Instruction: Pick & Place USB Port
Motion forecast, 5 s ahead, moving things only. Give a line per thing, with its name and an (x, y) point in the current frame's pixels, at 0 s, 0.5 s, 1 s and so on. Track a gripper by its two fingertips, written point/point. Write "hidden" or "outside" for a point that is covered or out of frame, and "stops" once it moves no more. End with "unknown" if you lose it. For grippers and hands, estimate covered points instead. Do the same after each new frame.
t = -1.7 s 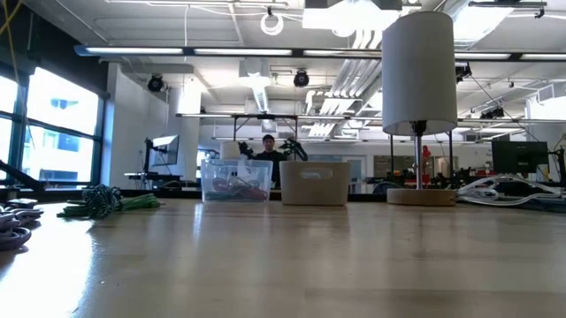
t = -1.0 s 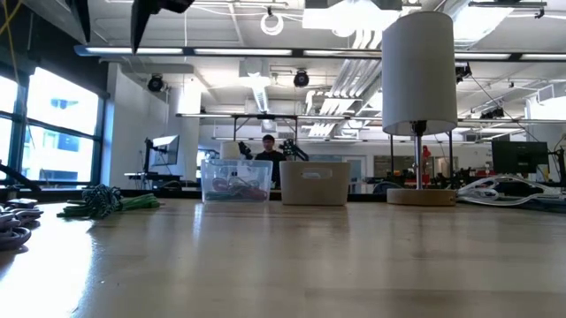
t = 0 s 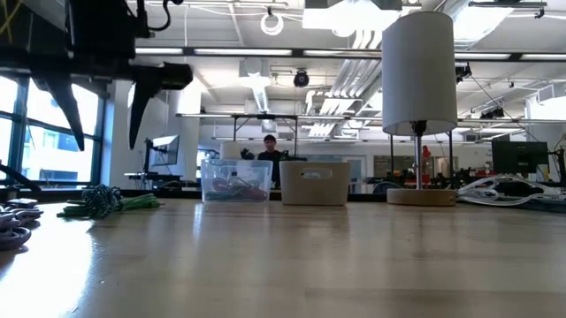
black-and-white braided cable: (102, 201) (102, 201) (102, 201) (103, 201) (106, 201) (164, 91) hidden hidden hidden (239, 38) (239, 91)
robot's left gripper: (129, 137)/(84, 138) (140, 155)/(95, 160) (141, 170)/(95, 172) (127, 193)/(79, 193) (109, 202)/(100, 202) (178, 94)/(171, 93) outside outside outside (258, 17)/(261, 16) (252, 71)/(255, 70)

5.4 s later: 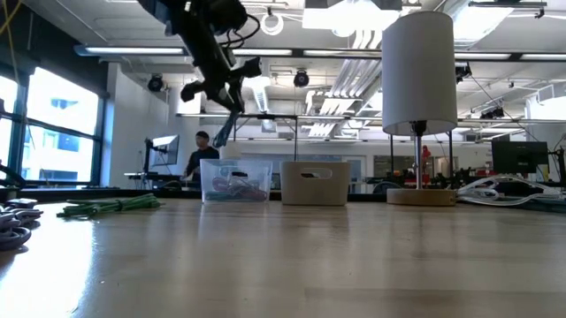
black-and-white braided cable: (230, 125) (232, 147) (236, 184) stops
robot's left gripper: (240, 104)/(243, 103) (238, 127)/(240, 126) (248, 128)/(258, 123) (277, 55)/(282, 46) outside outside (94, 46)/(90, 38) (94, 93)/(97, 79) (100, 124)/(108, 115) (107, 156)/(116, 153) (109, 174)/(118, 175)

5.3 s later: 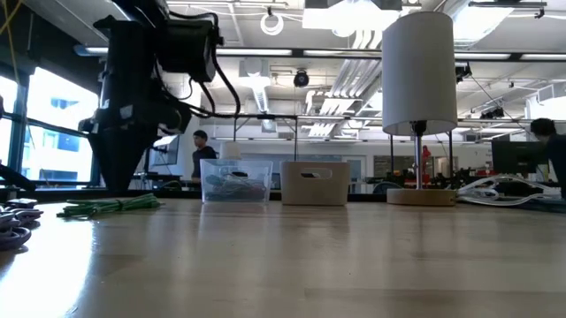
green cable bundle: (111, 207) (112, 205) (126, 184) (144, 153) hidden hidden hidden hidden hidden hidden hidden
robot's left gripper: (111, 180)/(120, 181) (100, 204)/(108, 207) (99, 207)/(99, 207) (176, 95)/(177, 94) outside outside outside outside outside outside outside

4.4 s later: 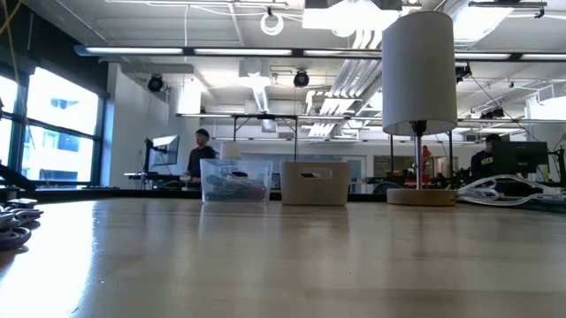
green cable bundle: hidden hidden hidden hidden (318, 33) (315, 67) (317, 110) (320, 145) hidden hidden hidden
robot's left gripper: outside outside outside outside outside outside outside outside (146, 0)/outside outside (83, 13)/outside
robot's right gripper: outside outside outside outside outside (295, 67)/(296, 68) (305, 107)/(306, 107) (308, 141)/(310, 141) (289, 140)/(302, 142) (248, 26)/(254, 47) outside

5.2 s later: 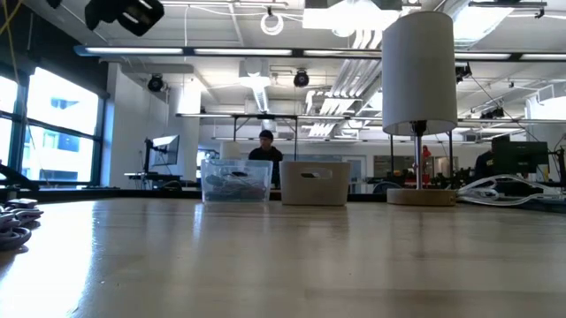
purple cable bundle: (12, 227) (12, 227) (12, 227) (12, 227) (11, 228) (26, 231) (135, 113) hidden hidden hidden hidden
robot's left gripper: (90, 14)/outside (77, 73)/(32, 66) (70, 147)/(19, 143) (12, 160)/outside (10, 201)/outside (10, 239)/outside (99, 150)/(95, 150) outside outside outside outside

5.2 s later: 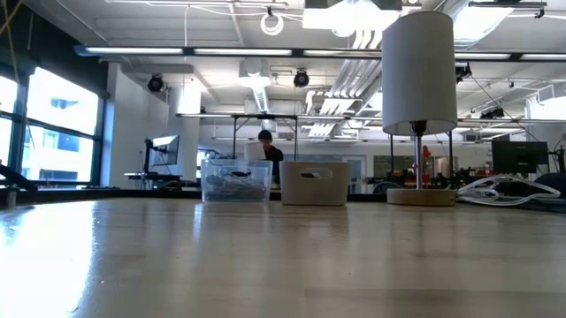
purple cable bundle: hidden hidden hidden hidden hidden hidden (335, 13) (313, 64) (318, 110) (319, 128) (319, 143)
robot's right gripper: outside outside outside outside outside outside outside (293, 48)/(293, 48) (304, 90)/(304, 90) (307, 113)/(308, 113) (303, 126)/(310, 126)

